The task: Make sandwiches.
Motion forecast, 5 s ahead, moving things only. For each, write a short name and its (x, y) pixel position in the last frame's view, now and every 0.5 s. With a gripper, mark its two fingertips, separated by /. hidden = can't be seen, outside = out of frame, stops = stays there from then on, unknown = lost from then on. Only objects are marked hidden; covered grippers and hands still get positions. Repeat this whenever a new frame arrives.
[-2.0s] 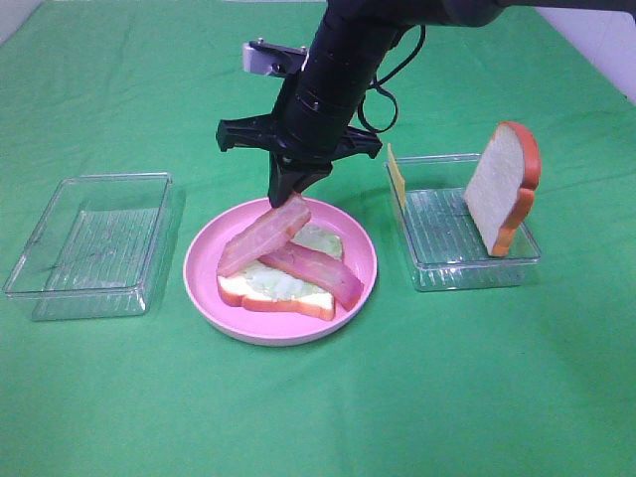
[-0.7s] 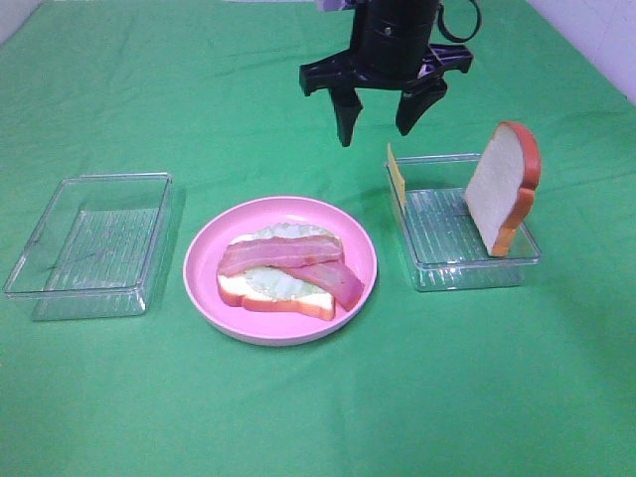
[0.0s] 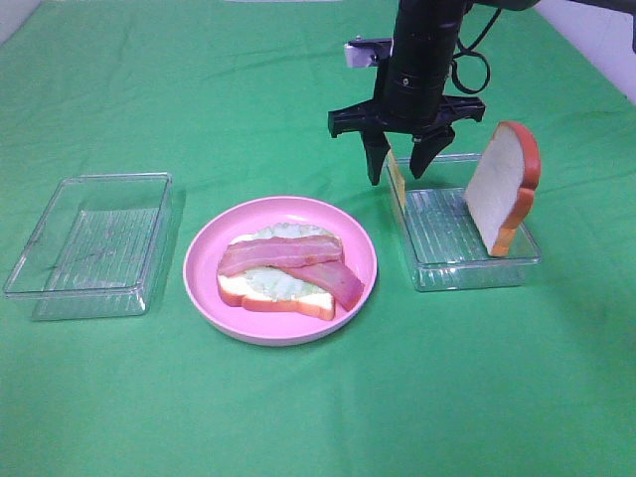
yellow cheese slice: (396, 177) (397, 178) (395, 170) (335, 167) (270, 202) (259, 236) (273, 247) (282, 266) stops
black robot gripper: (375, 185)/(416, 178) (387, 188)/(405, 185) (391, 166)/(398, 164) (336, 155)/(343, 157) (272, 190)/(279, 194) (268, 226)/(275, 229) (298, 225)/(317, 223) (316, 197)/(365, 190) (385, 122)/(445, 116) (465, 114)/(550, 103) (482, 147)/(563, 134)

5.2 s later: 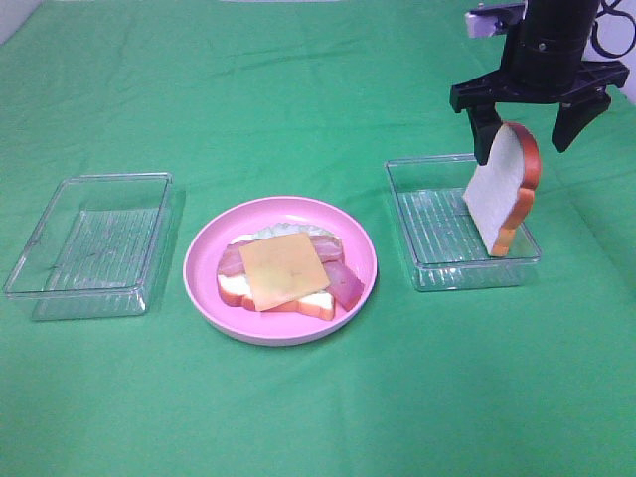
white bread slice: (502, 189) (500, 189) (497, 188) (412, 155) (342, 153) (294, 198) (264, 227) (256, 237) (262, 247) (269, 250) (269, 250)
black robot gripper: (482, 165)/(559, 151) (504, 168)/(531, 161) (504, 167)/(528, 159) (432, 132)/(457, 130) (370, 130)/(395, 133) (322, 178)/(345, 186) (293, 209)/(317, 220) (283, 217)/(311, 230) (294, 232)/(334, 248) (326, 242)/(383, 257) (415, 202)/(473, 204)

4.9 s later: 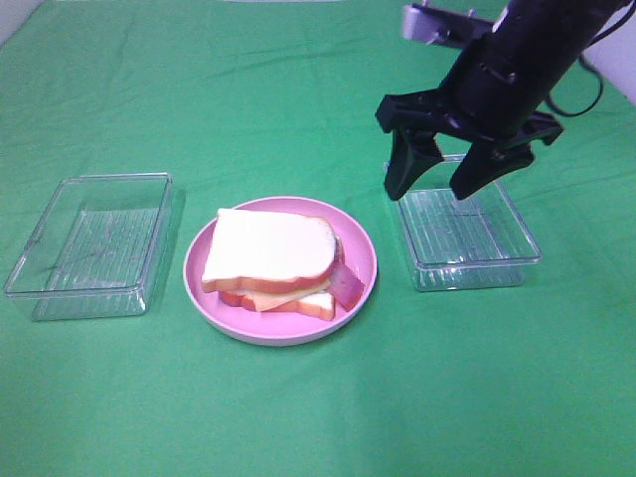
black robot gripper: (394, 199)/(458, 198) (552, 223)/(567, 245) outside outside outside outside outside outside outside outside outside

